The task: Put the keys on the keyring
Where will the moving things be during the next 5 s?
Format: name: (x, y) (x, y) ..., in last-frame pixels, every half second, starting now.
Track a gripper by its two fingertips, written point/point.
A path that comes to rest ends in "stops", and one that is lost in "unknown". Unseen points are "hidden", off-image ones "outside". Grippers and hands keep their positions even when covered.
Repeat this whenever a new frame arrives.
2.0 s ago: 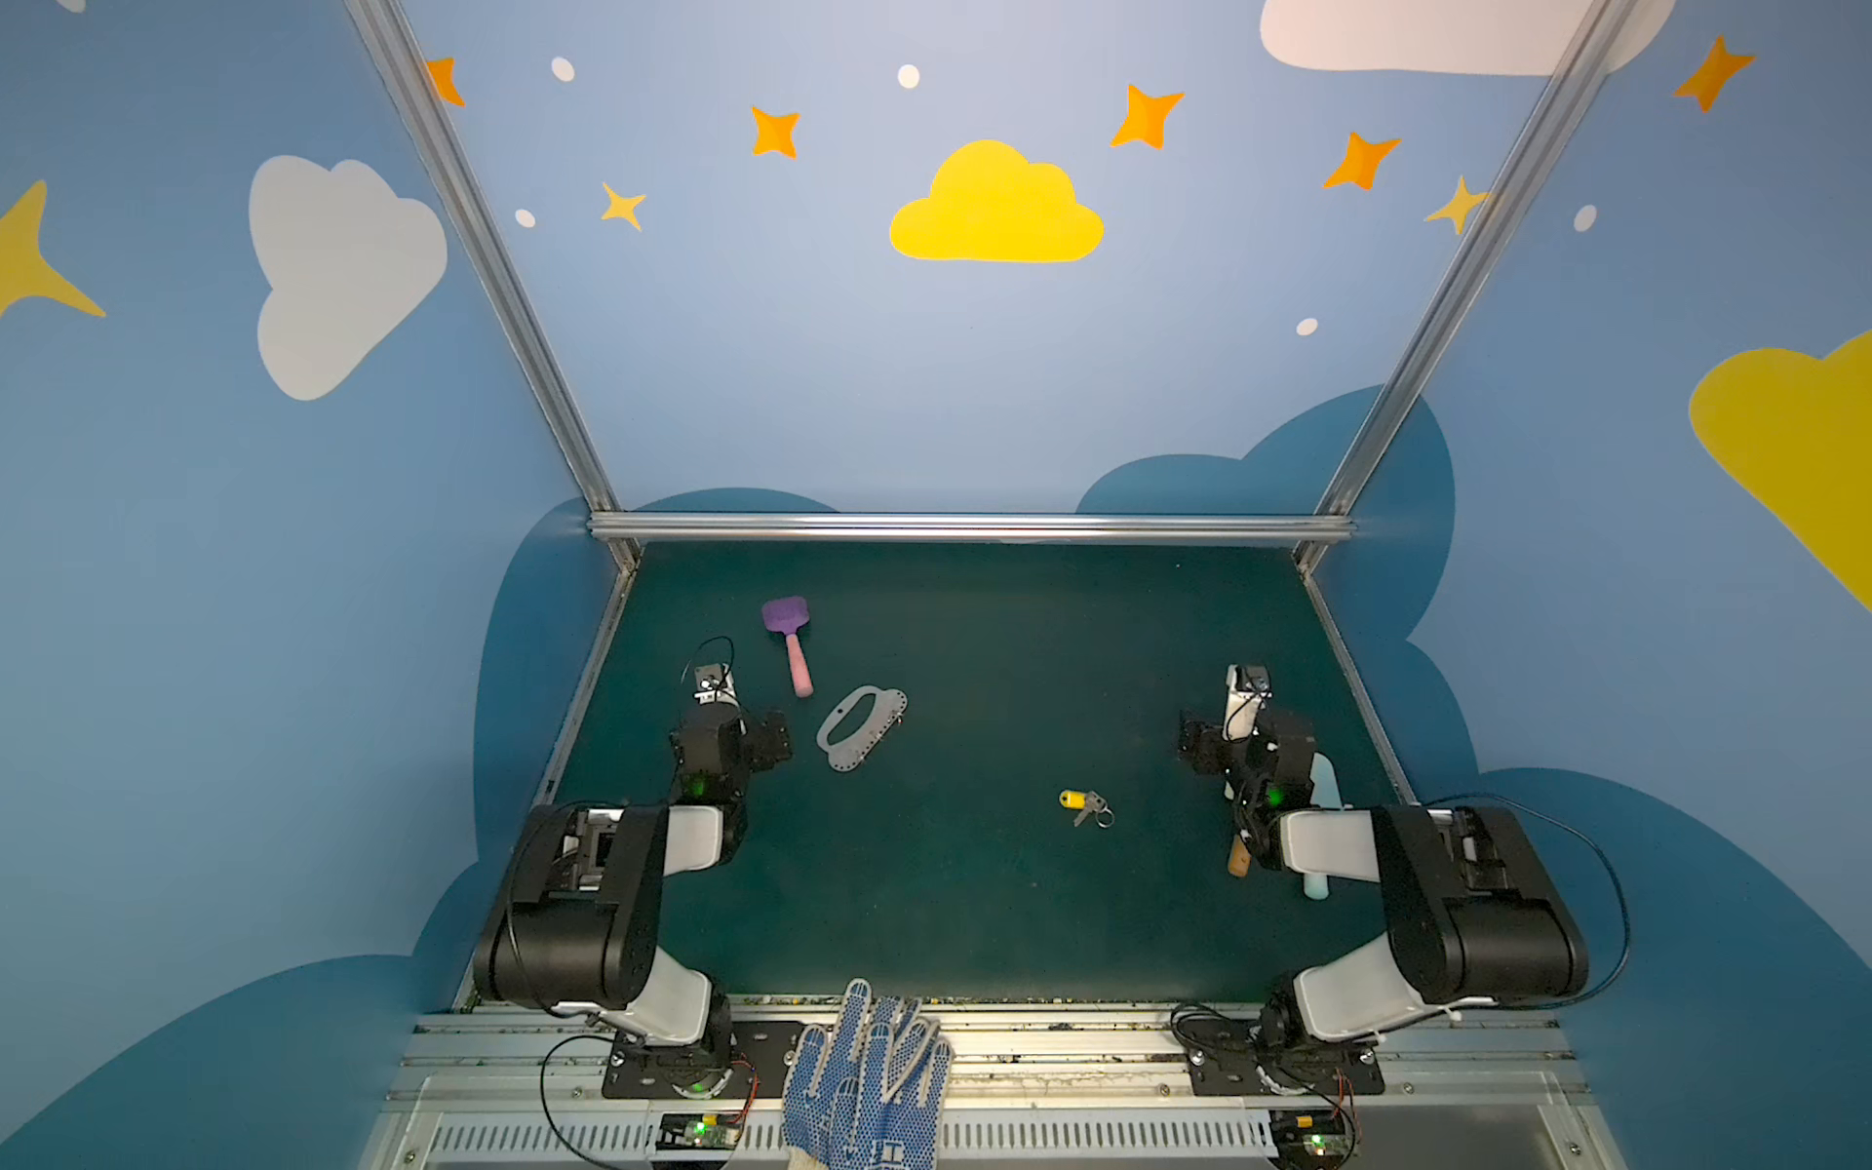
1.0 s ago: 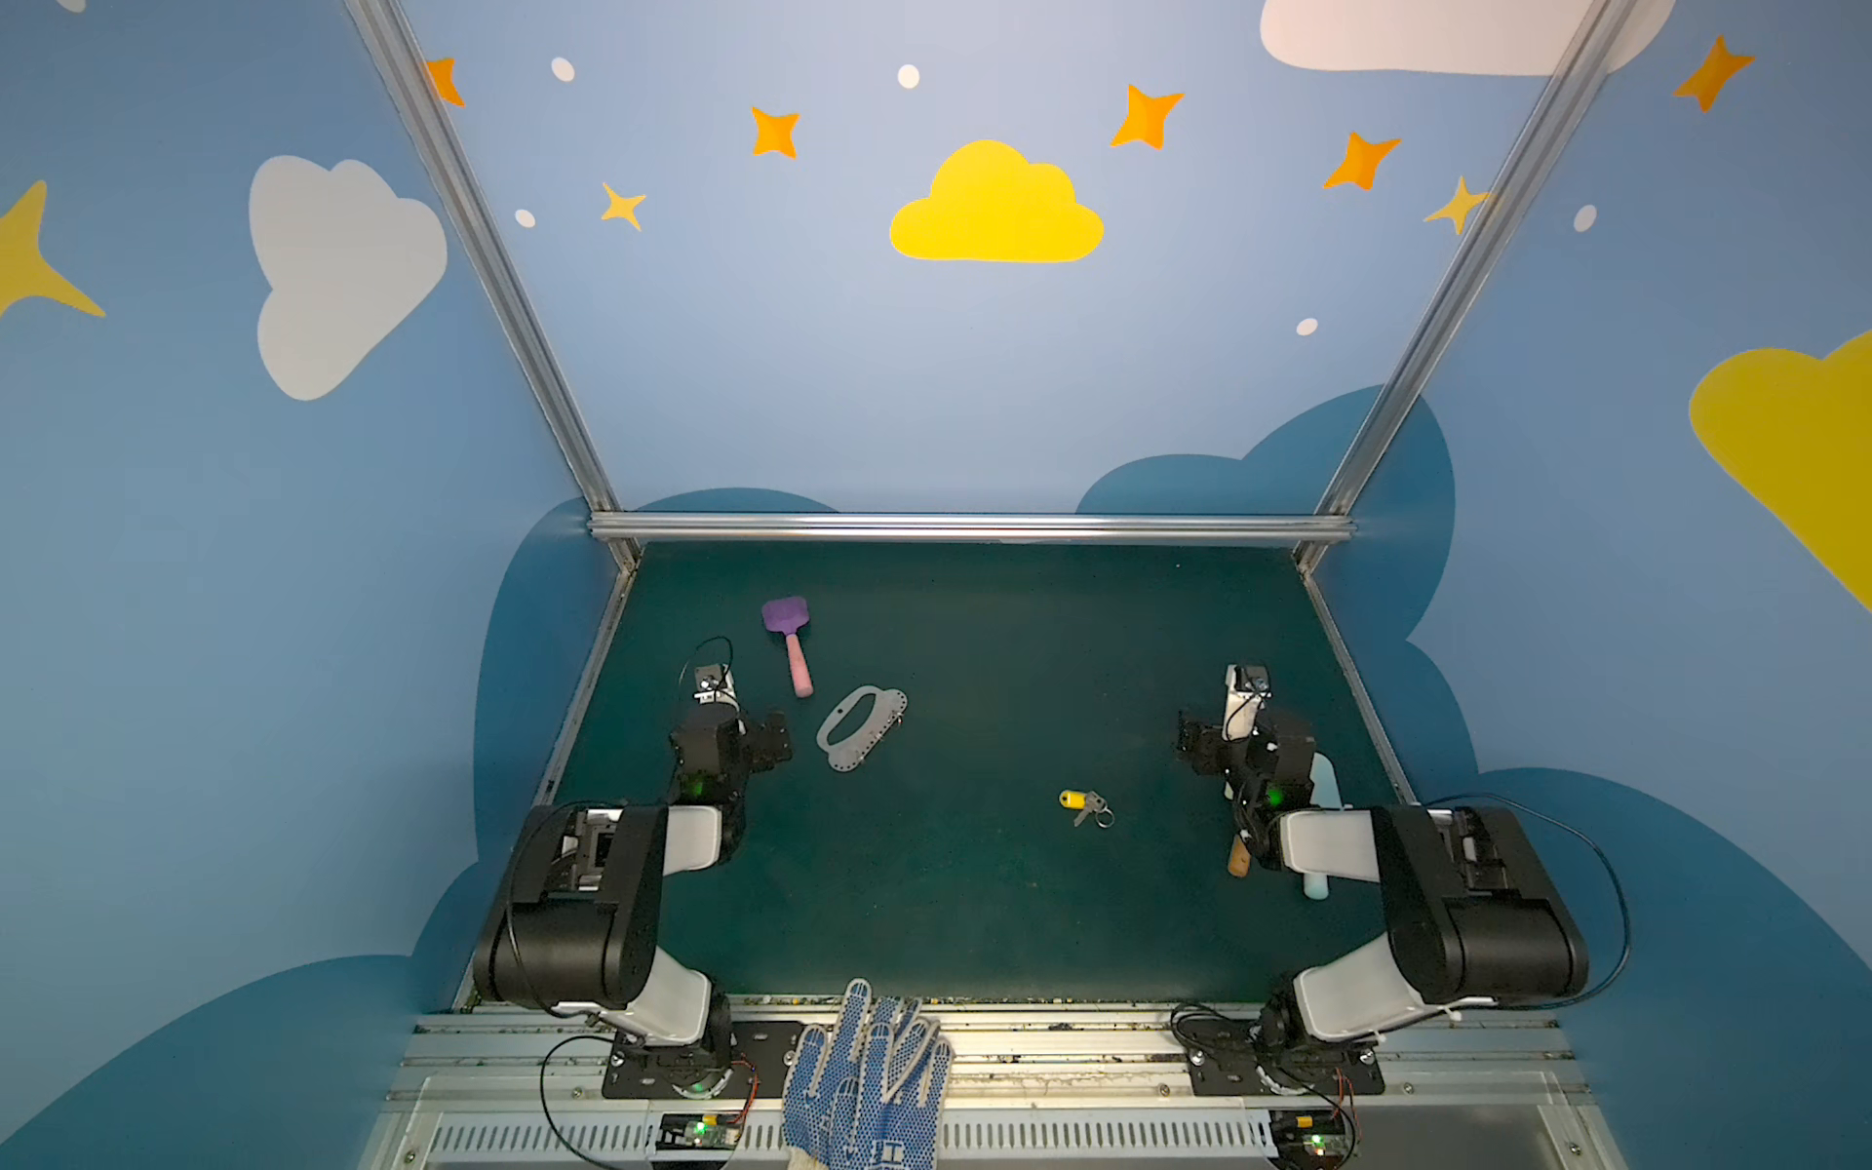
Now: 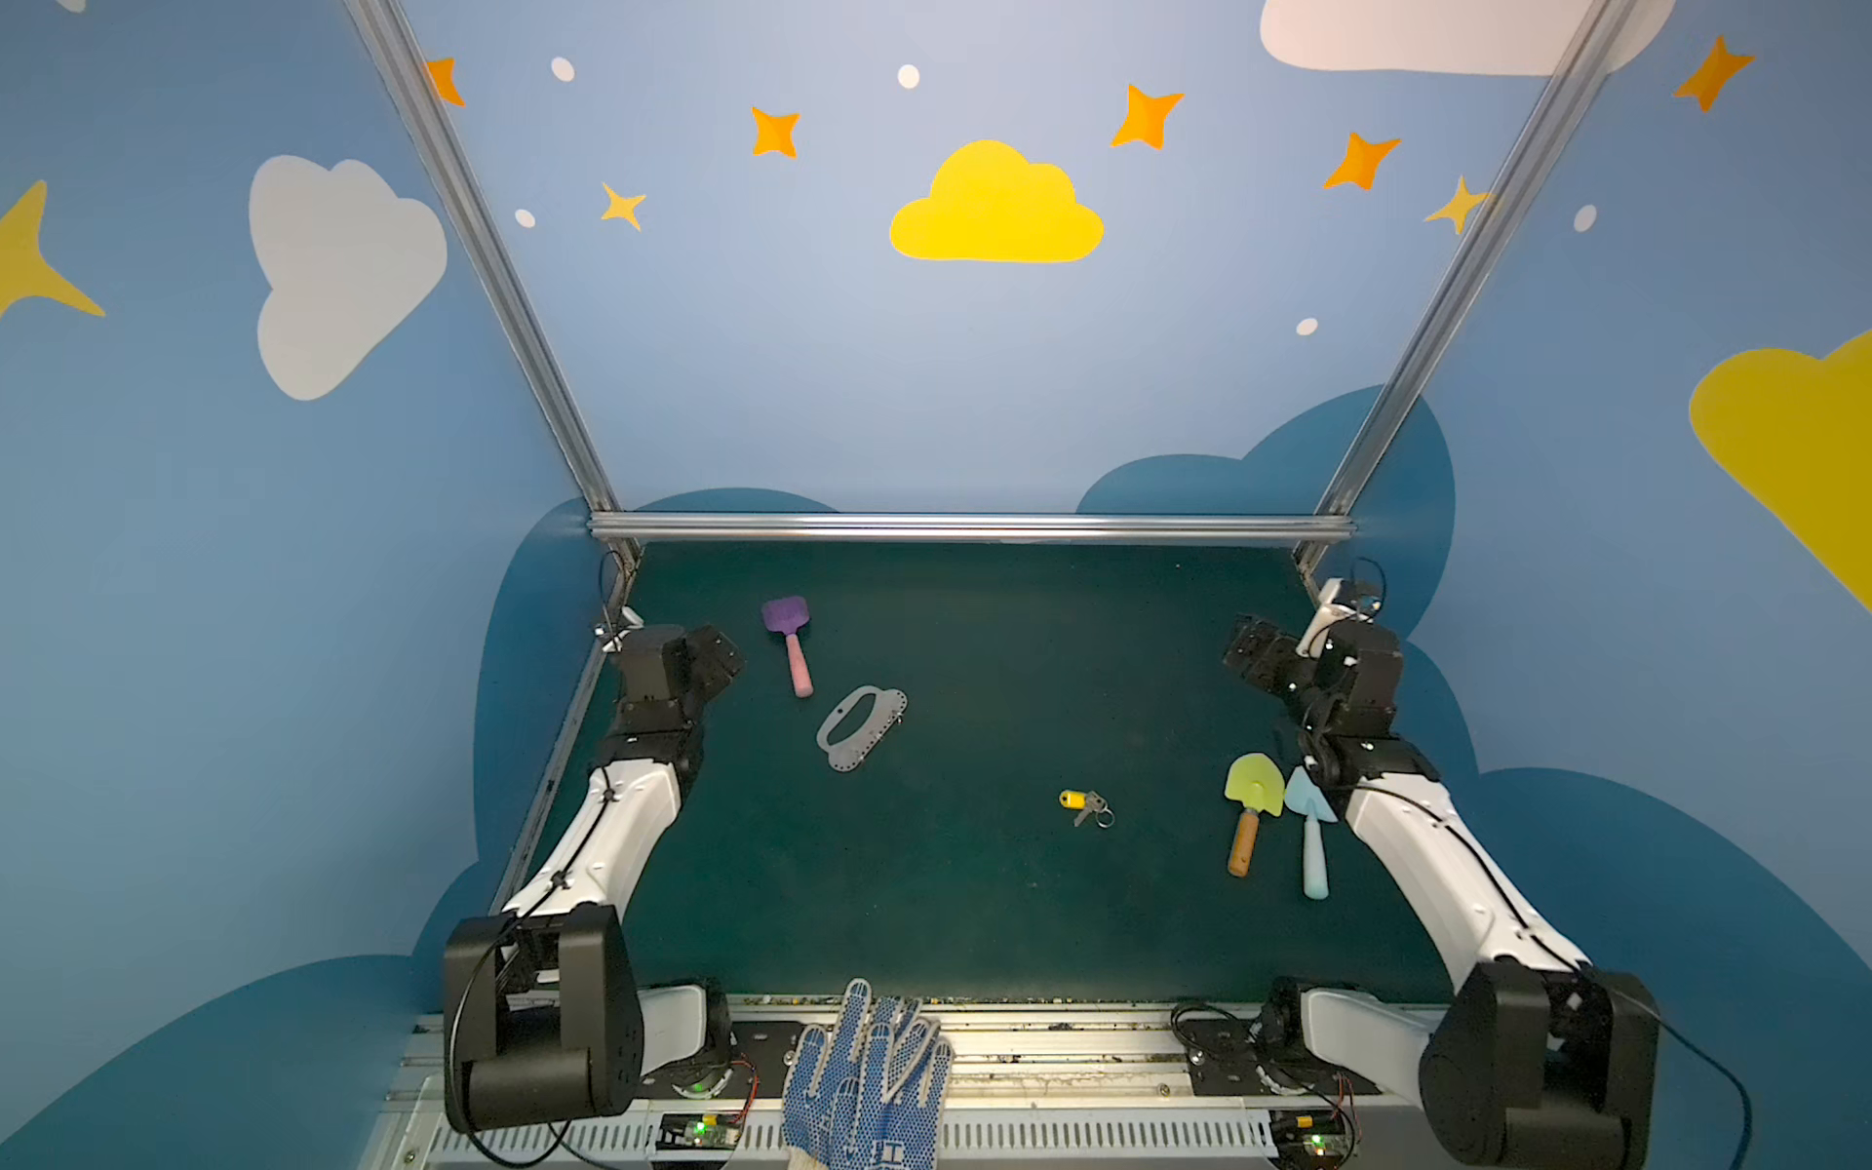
keyring with keys and yellow tag: (1085, 807) (1085, 807) (1085, 807) (1085, 807) (1080, 805) (1066, 796) (1049, 770) (1030, 729) (1016, 700) stops
left gripper: (722, 652)/(734, 658) (839, 725)/(845, 734) (889, 752)/(892, 760) (907, 763)/(909, 771) (918, 773)/(918, 782) (927, 772)/(927, 781) (954, 757)/(955, 766) (992, 742)/(994, 750) (1012, 720)/(1015, 729) stops
right gripper: (1228, 649)/(1240, 641) (1208, 737)/(1217, 722) (1112, 772)/(1126, 752) (1102, 800)/(1115, 783) (1092, 811)/(1102, 800) (1077, 794)/(1082, 788) (1057, 762)/(1060, 756) (1039, 723)/(1040, 717) (1025, 696)/(1025, 690) stops

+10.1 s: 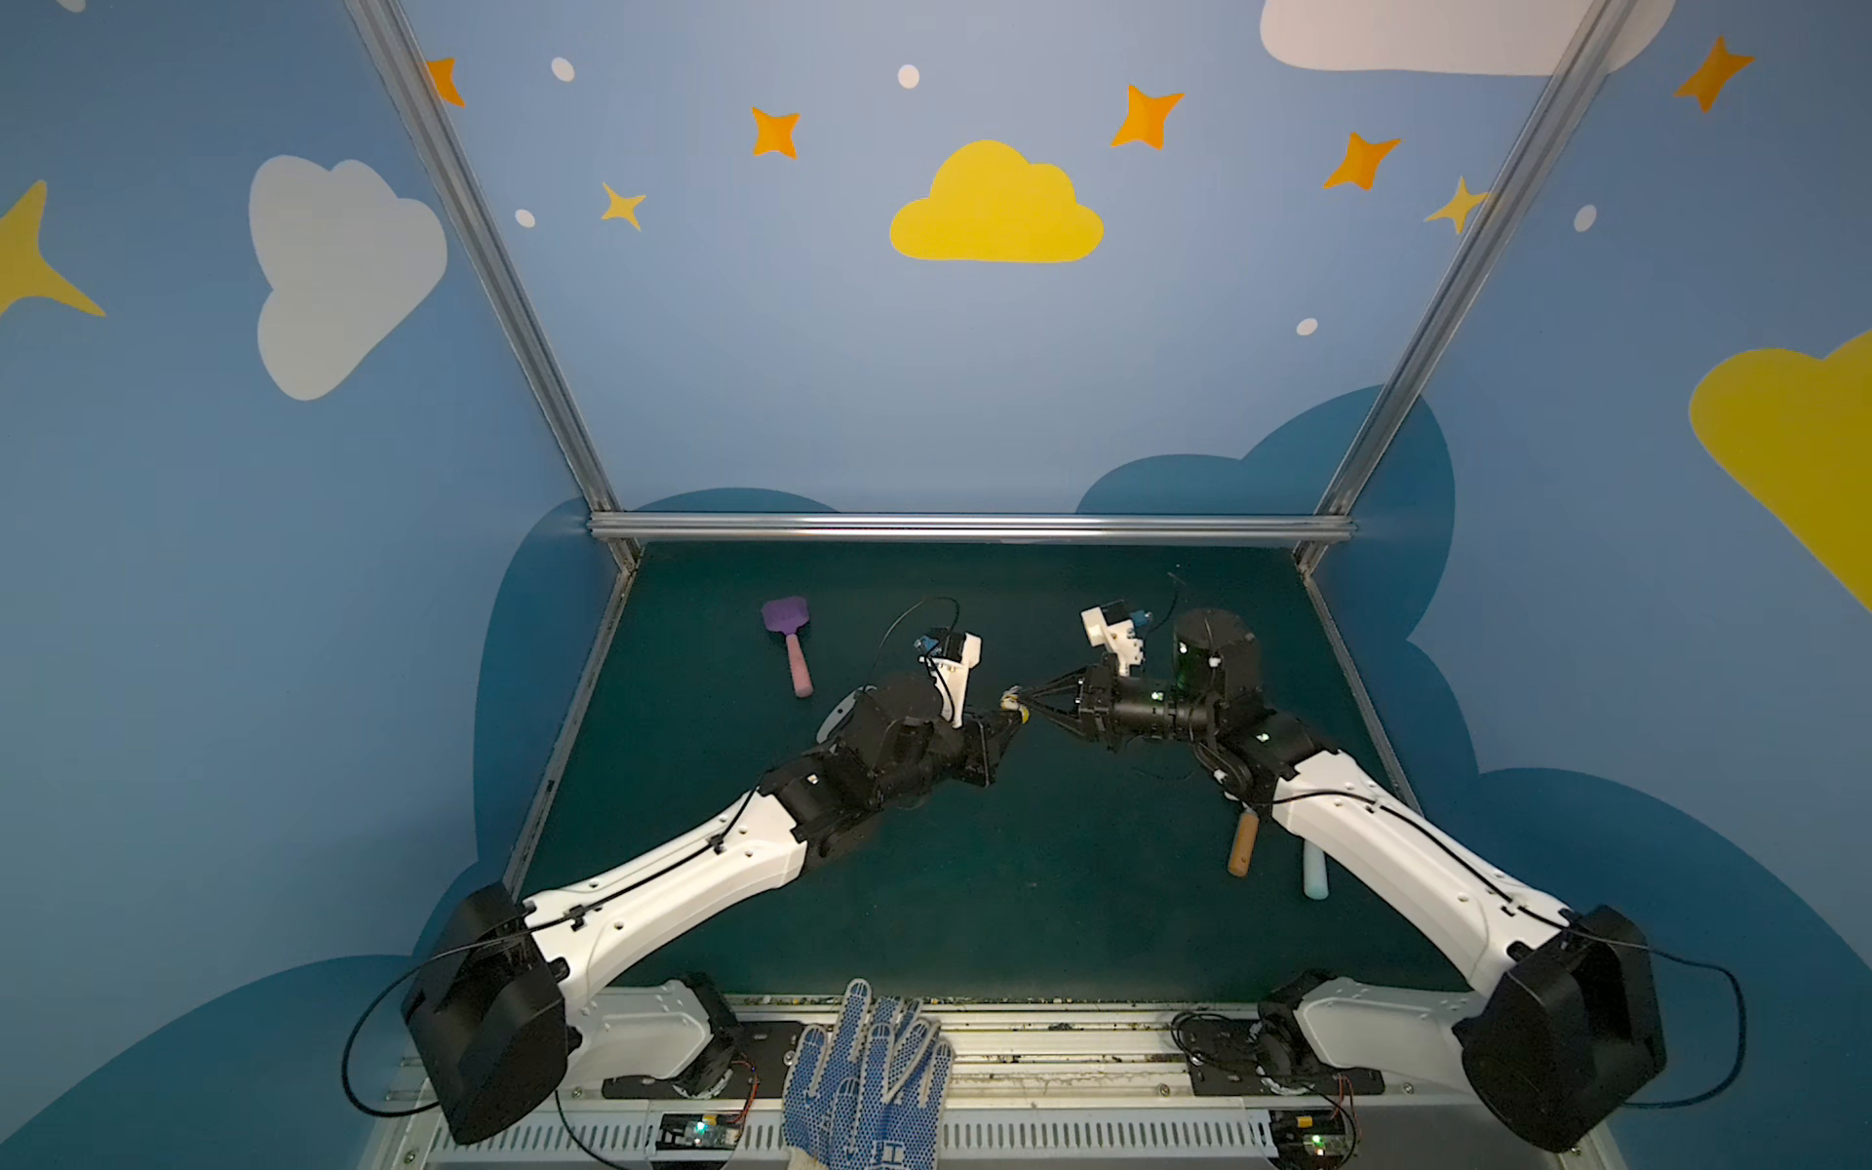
keyring with keys and yellow tag: (1015, 705) (1015, 708) (1014, 707) (1012, 705) (1012, 705) (1012, 705) (1011, 707) (1014, 724) (1024, 752) stops

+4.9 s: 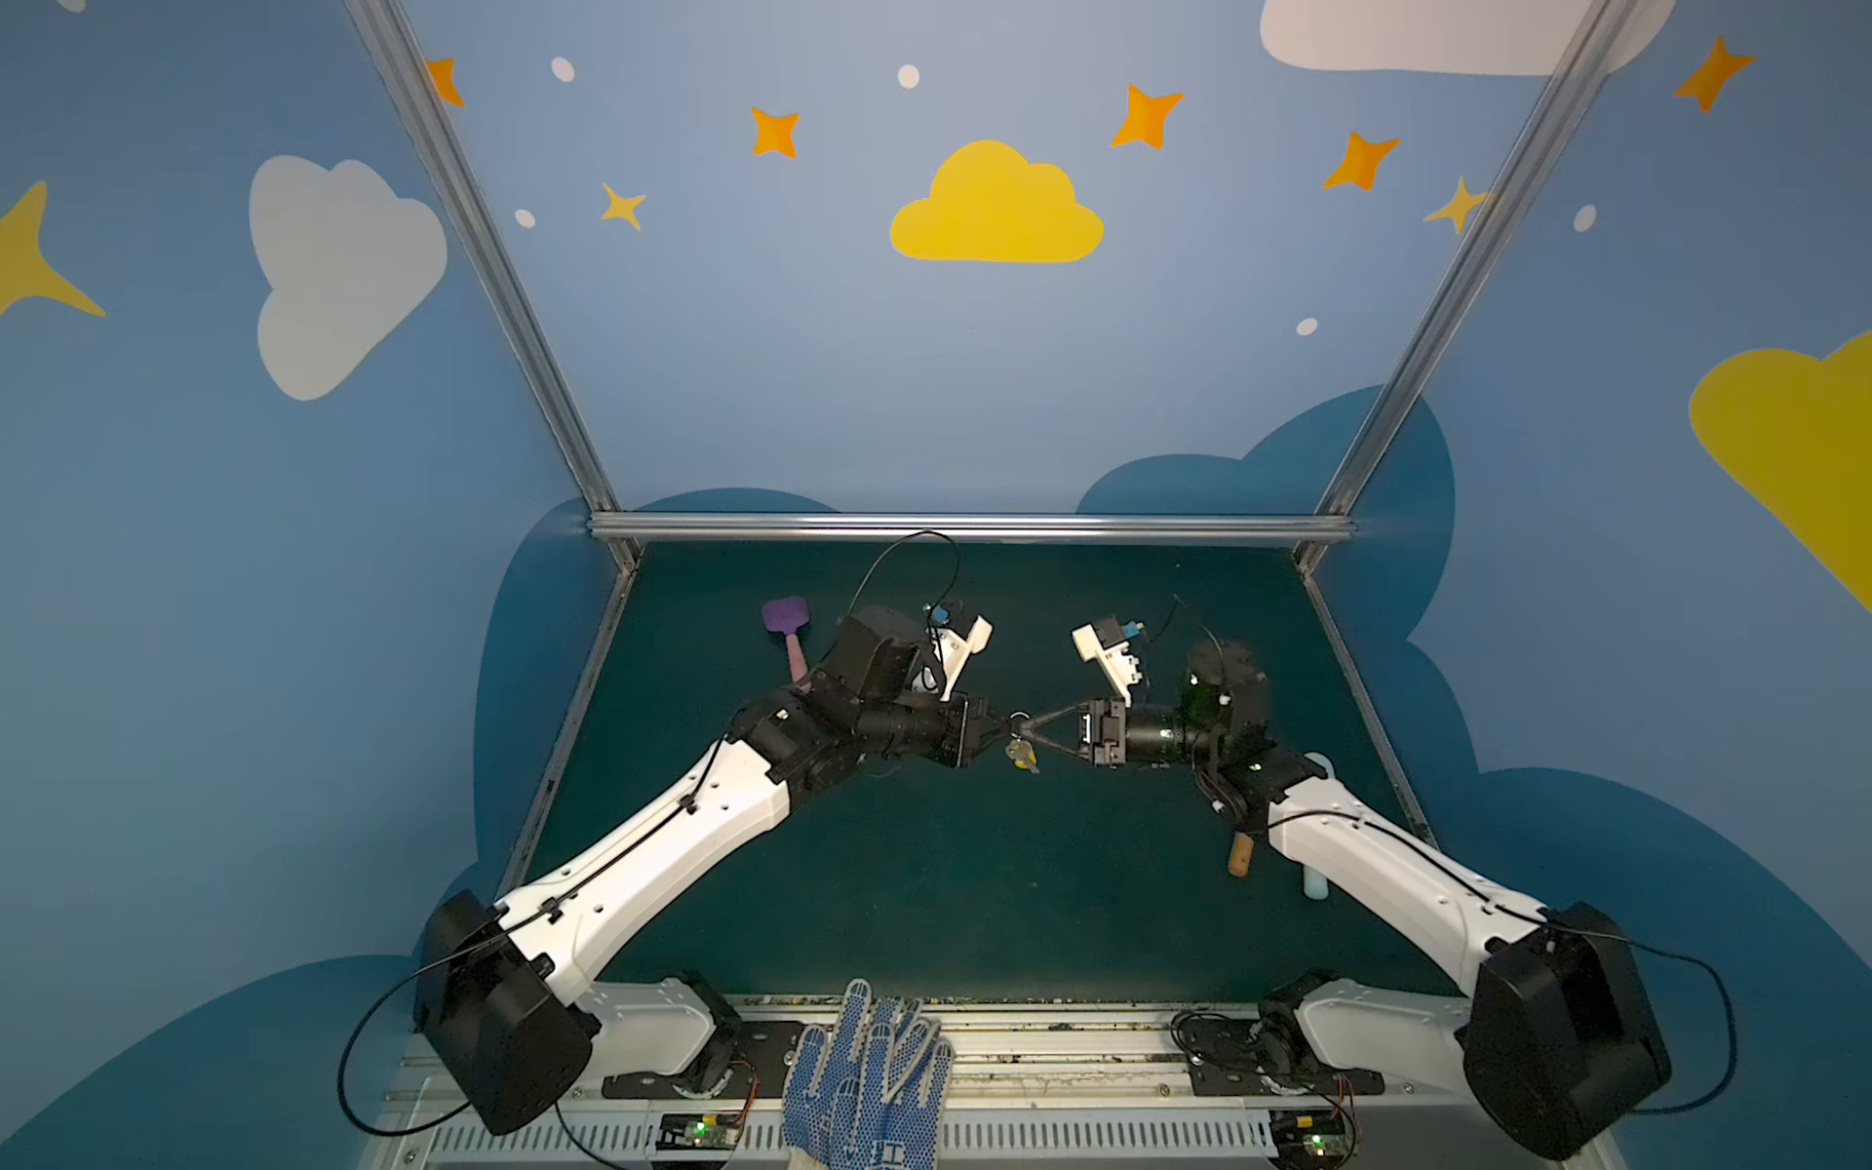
keyring with keys and yellow tag: (1021, 743) (1020, 739) (1019, 734) (1024, 731) (1023, 736) (1008, 752) (1007, 758) (993, 769) stops
left gripper: (1012, 722)/(1012, 728) (971, 701)/(971, 715) (981, 698)/(981, 710) (975, 705)/(975, 717) (983, 708)/(984, 719) (996, 718)/(998, 730) (958, 719)/(958, 731) (946, 733)/(946, 744) (975, 737)/(975, 749) (991, 745)/(989, 754) (1000, 749)/(997, 760)
right gripper: (1024, 731)/(1024, 725) (1021, 731)/(1021, 725) (1020, 731)/(1021, 725) (1019, 728)/(1022, 722) (1022, 731)/(1025, 725) (1016, 739)/(1019, 733) (1015, 748)/(1018, 743) (1006, 757)/(1008, 752) (1001, 763)/(1001, 757) stops

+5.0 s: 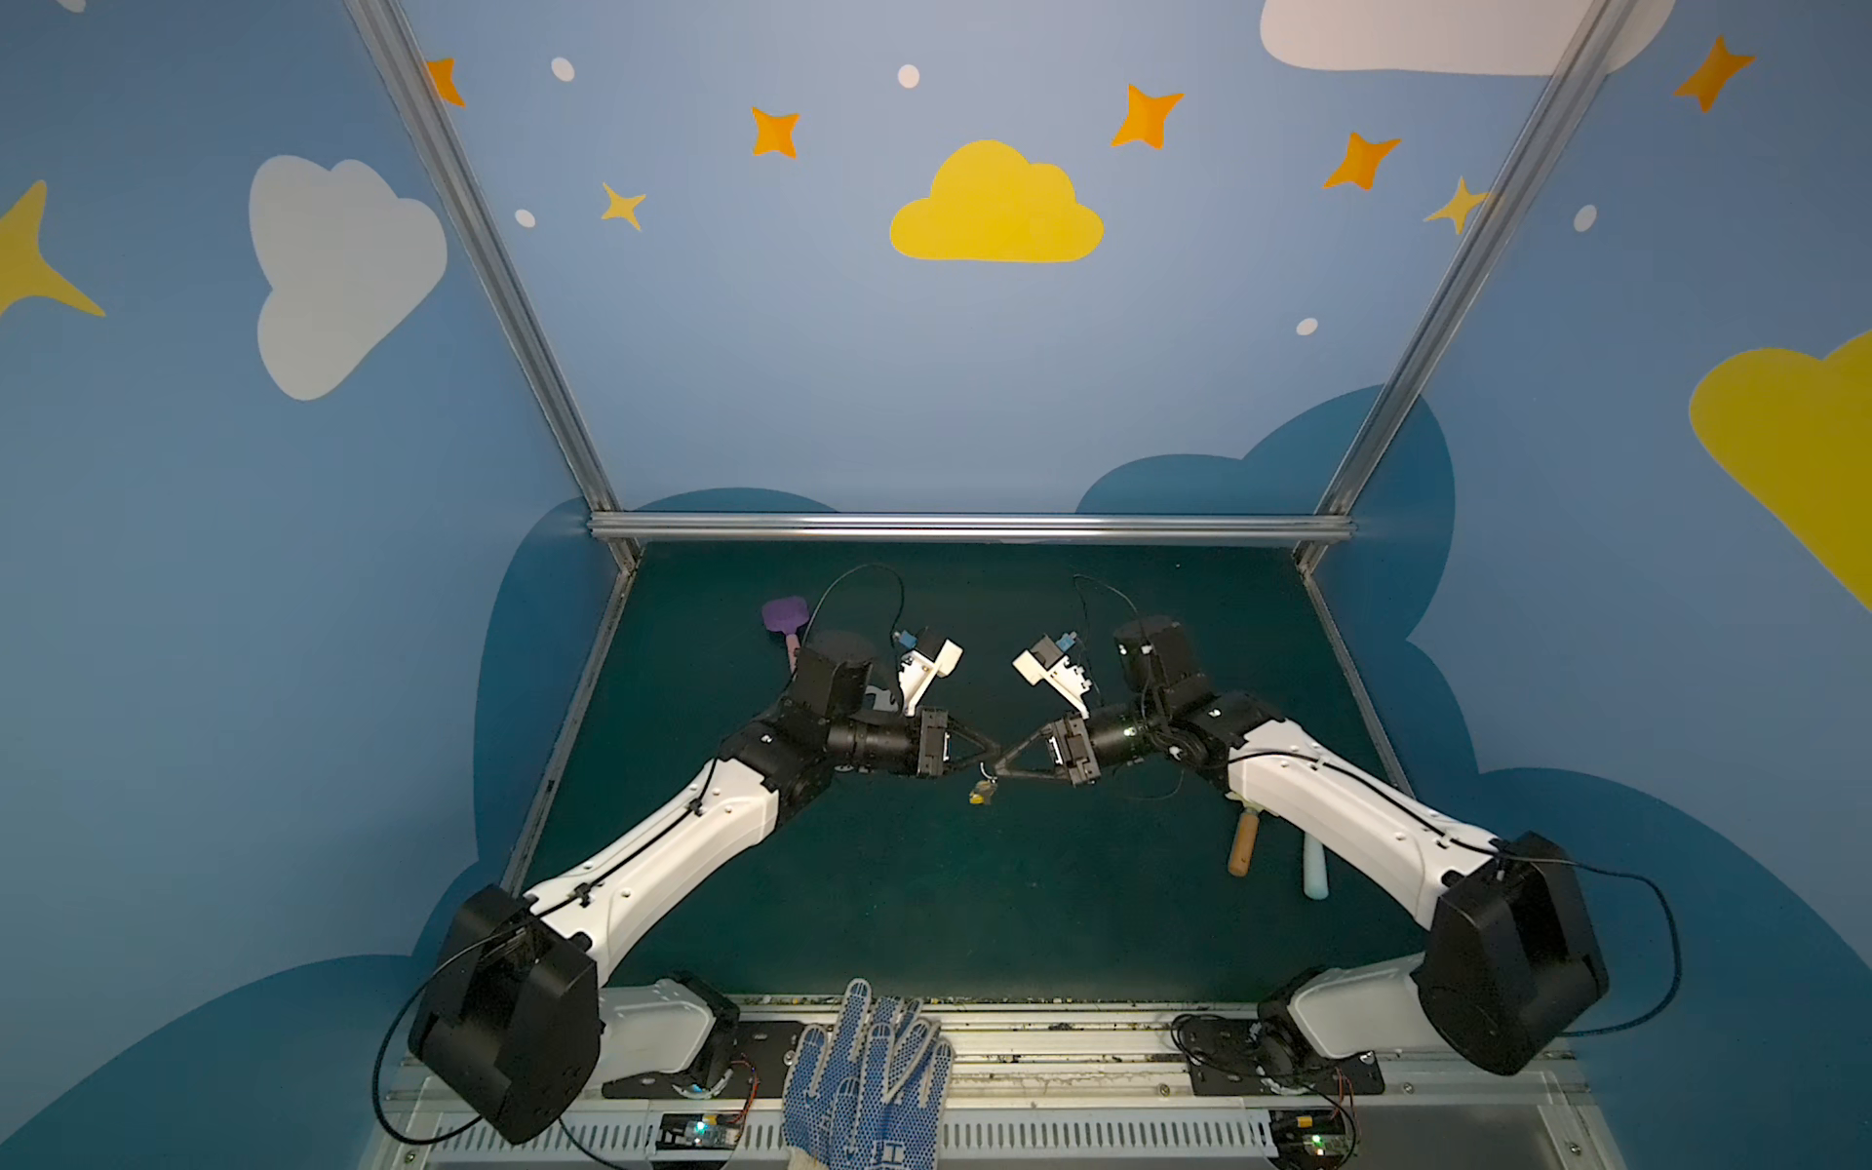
keyring with keys and yellow tag: (986, 781) (990, 781) (993, 773) (976, 736) (985, 727) (982, 719) (979, 717) (993, 719) (1008, 743) (1010, 758) (1009, 760)
left gripper: (1000, 749)/(997, 760) (1000, 755)/(997, 760) (993, 746)/(991, 752) (975, 710)/(975, 715) (979, 701)/(979, 707) (976, 692)/(977, 699) (969, 686)/(972, 695) (952, 673)/(958, 684) (973, 704)/(975, 714) (1000, 732)/(998, 740) (1012, 737)/(1009, 746)
right gripper: (994, 772)/(994, 766) (999, 770)/(999, 761) (1005, 754)/(1005, 746) (1010, 724)/(1010, 716) (996, 700)/(998, 691) (985, 705)/(985, 696) (985, 703)/(985, 697) (1002, 707)/(1002, 701) (1015, 734)/(1015, 728) (1016, 747)/(1016, 741) (1015, 751)/(1015, 745)

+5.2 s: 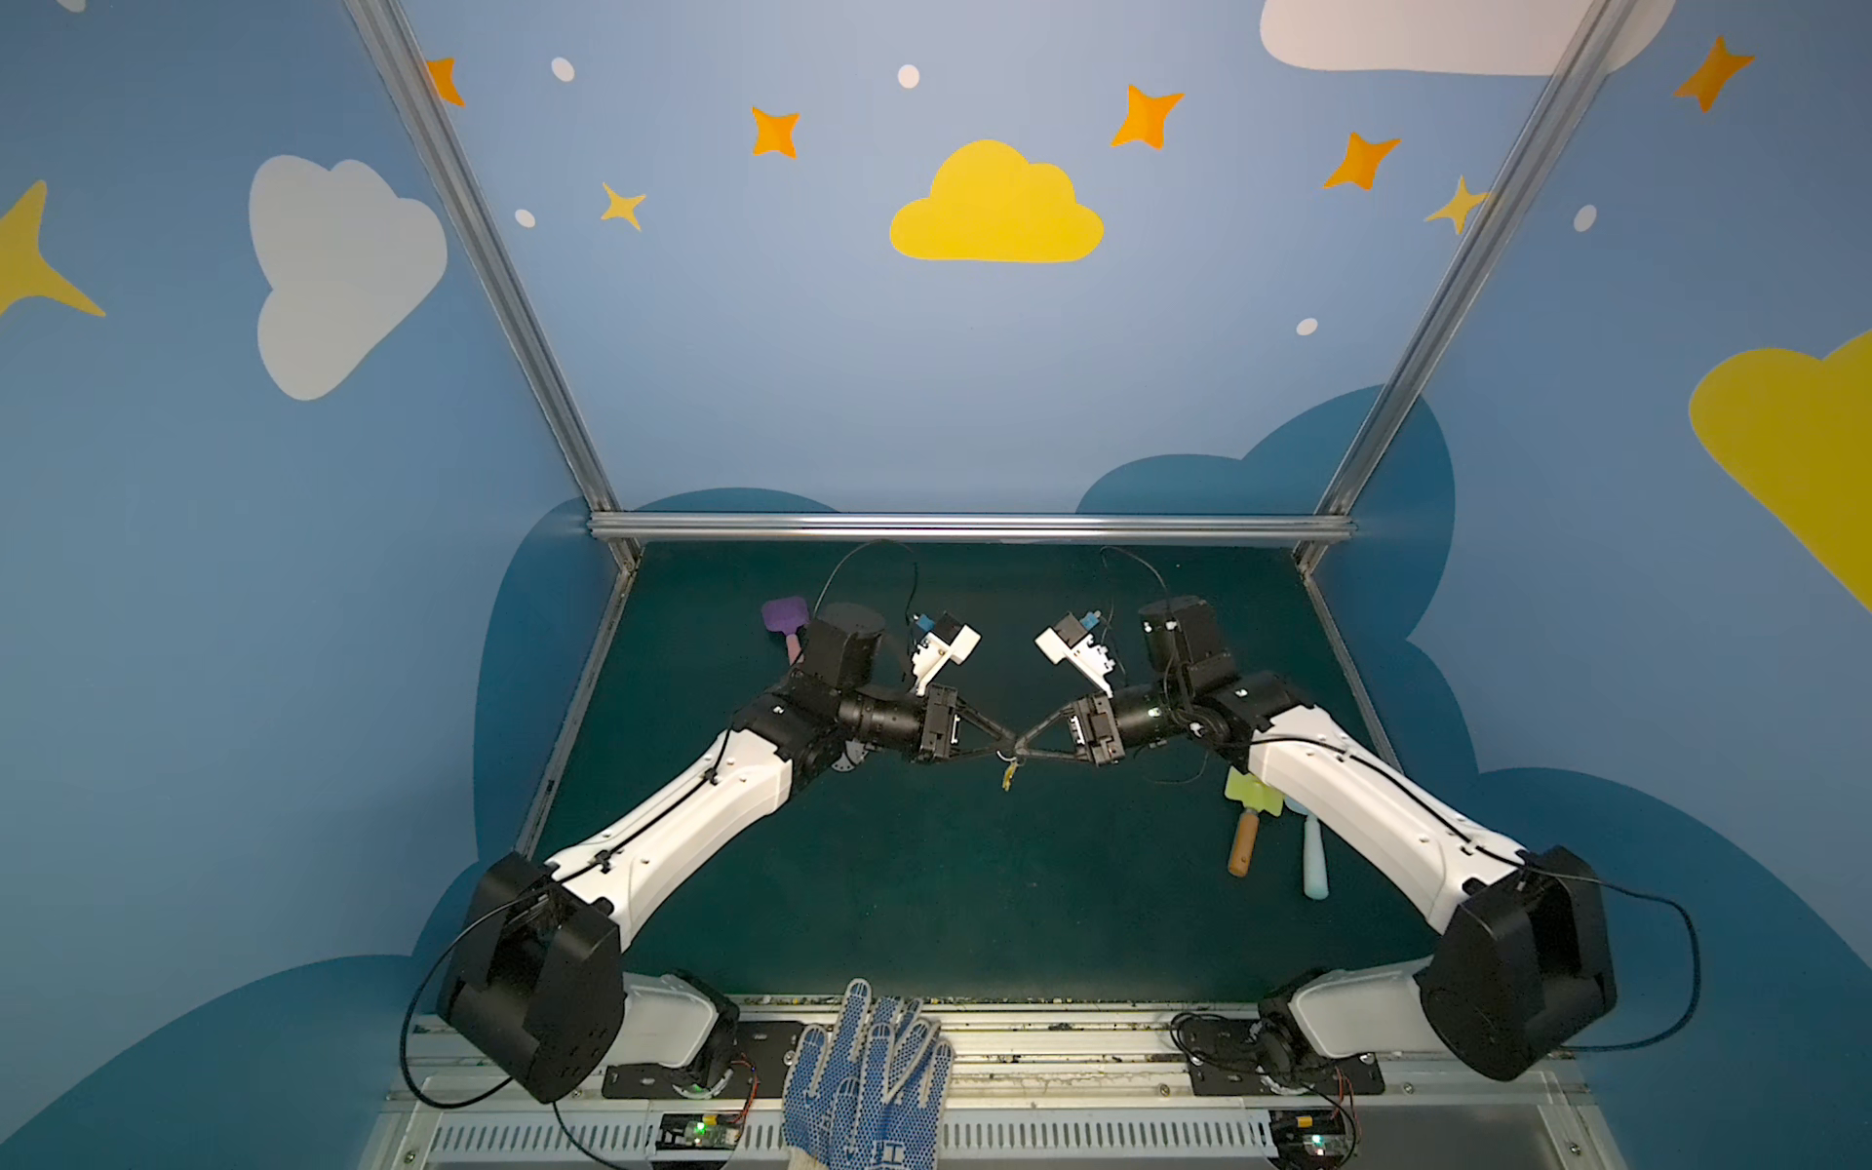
keyring with keys and yellow tag: (1009, 760) (1015, 763) (1007, 739) (999, 714) (994, 702) (994, 707) (991, 702) (993, 705) (1016, 720) (1033, 734) (1041, 746)
left gripper: (1015, 737)/(1012, 746) (1015, 728)/(1012, 734) (1008, 709)/(1006, 715) (1001, 690)/(1001, 696) (997, 678)/(997, 683) (997, 675)/(997, 681) (997, 673)/(998, 680) (988, 676)/(994, 687) (956, 690)/(961, 702) (924, 706)/(931, 716) (898, 722)/(907, 728)
right gripper: (1015, 752)/(1015, 746) (1018, 743)/(1018, 734) (1016, 719)/(1017, 711) (1013, 696)/(1016, 687) (1007, 685)/(1010, 677) (997, 693)/(999, 685) (994, 694)/(994, 688) (997, 699)/(997, 694) (1023, 716)/(1025, 710) (1043, 729)/(1046, 723) (1053, 737)/(1056, 731)

